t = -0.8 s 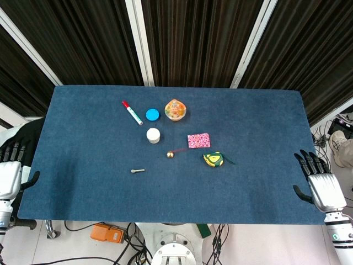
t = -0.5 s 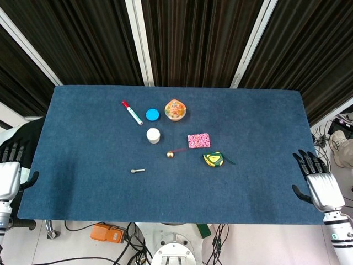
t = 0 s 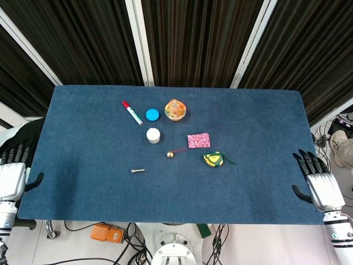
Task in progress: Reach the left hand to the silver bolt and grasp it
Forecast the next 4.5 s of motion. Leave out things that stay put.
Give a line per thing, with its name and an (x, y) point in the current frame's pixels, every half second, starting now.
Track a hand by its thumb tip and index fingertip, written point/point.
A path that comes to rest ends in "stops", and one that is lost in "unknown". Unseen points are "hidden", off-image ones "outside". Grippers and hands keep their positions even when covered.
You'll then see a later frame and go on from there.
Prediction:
silver bolt: (138, 171) (138, 171) (138, 171) (138, 171) (138, 171) (138, 171) (138, 170) (138, 170) (137, 170) (135, 164)
left robot hand: (42, 173)/(28, 147) (86, 177)/(88, 149) (117, 176)/(124, 153) (136, 178)/(143, 160) (138, 175)/(142, 161) (136, 175)/(140, 161) (135, 174)/(138, 161) (134, 173)/(136, 162) (133, 172)/(136, 163) (131, 166)/(134, 158)

